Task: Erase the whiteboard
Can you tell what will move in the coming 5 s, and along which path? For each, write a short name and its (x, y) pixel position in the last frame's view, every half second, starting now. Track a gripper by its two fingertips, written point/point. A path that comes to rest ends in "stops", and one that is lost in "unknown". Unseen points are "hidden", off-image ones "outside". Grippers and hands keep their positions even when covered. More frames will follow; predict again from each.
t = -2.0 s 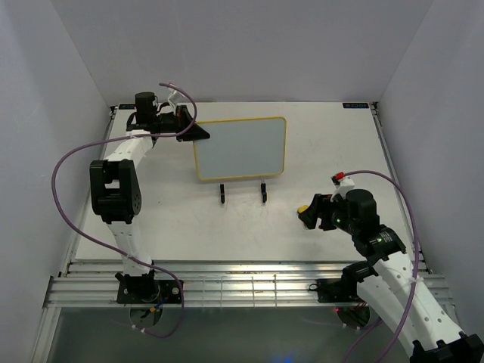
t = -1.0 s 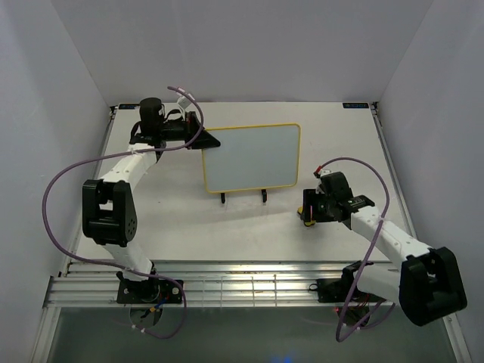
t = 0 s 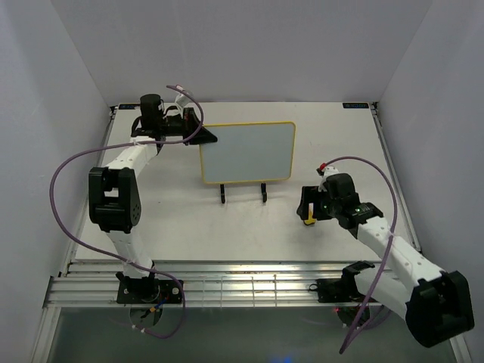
yellow-framed whiteboard: (247, 153) (244, 156) (245, 157) (247, 156) (246, 153) (248, 155) (242, 156) (241, 157) (243, 157) (245, 160) (241, 162)
robot's left gripper: (217, 137)/(217, 138) (214, 141)/(214, 141) (215, 143)/(215, 143) (217, 143)/(217, 144) (216, 139)/(216, 140) (217, 141)/(217, 141) (213, 142)/(213, 143) (211, 146)/(211, 146) (212, 144)/(212, 144) (213, 147)/(213, 147) (210, 150)/(210, 151)

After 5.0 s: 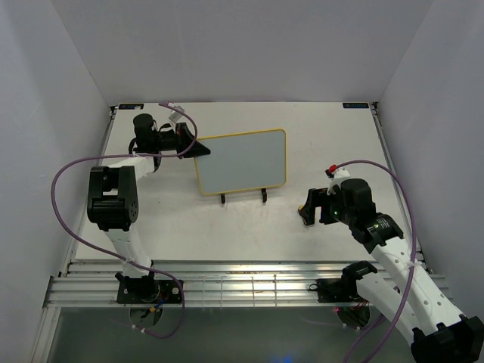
yellow eraser: (306, 215) (306, 215) (306, 215) (306, 215) (306, 215) (306, 215) (305, 214) (292, 208) (234, 172) hidden hidden
robot's left gripper: (210, 150)/(210, 151) (210, 154)/(210, 154) (210, 155)/(210, 165) (204, 155)/(205, 165) (189, 147)/(197, 155) (151, 155)/(171, 149) (160, 188)/(180, 184) stops
robot's right gripper: (300, 211)/(321, 208) (300, 213)/(320, 209) (299, 213)/(320, 209) (299, 213)/(320, 209) (301, 216)/(322, 215) (301, 219)/(320, 217) (302, 215)/(312, 213) (290, 211)/(298, 209) (230, 173)/(238, 169) (211, 157)/(218, 152) (212, 159)/(219, 155)

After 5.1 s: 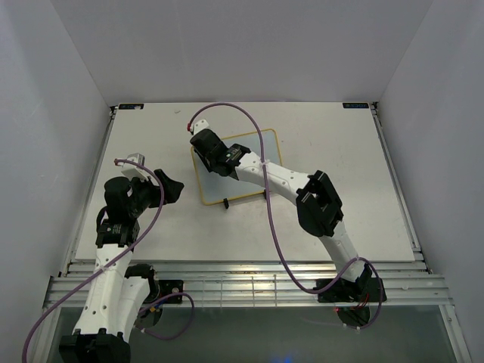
yellow eraser: hidden hidden hidden hidden hidden hidden hidden hidden (290, 170) (322, 208) (319, 210)
robot's left gripper: (161, 186)/(182, 183) (161, 186)/(182, 183) (157, 185)/(179, 182) (158, 185)/(180, 182) (157, 186)/(179, 182) (157, 186)/(179, 182) (157, 186)/(179, 182) (158, 186)/(180, 182) (148, 188)/(170, 181) (141, 189)/(165, 181) (141, 191)/(165, 183)
robot's right gripper: (212, 160)/(219, 156) (219, 173)/(226, 168) (227, 155)/(235, 150) (225, 156)/(233, 152) (217, 158)/(224, 154) (214, 156)/(222, 151) (214, 159)/(221, 155) (221, 175)/(228, 170) (307, 172)/(316, 172) (313, 209)/(326, 209) (313, 198)/(334, 199)

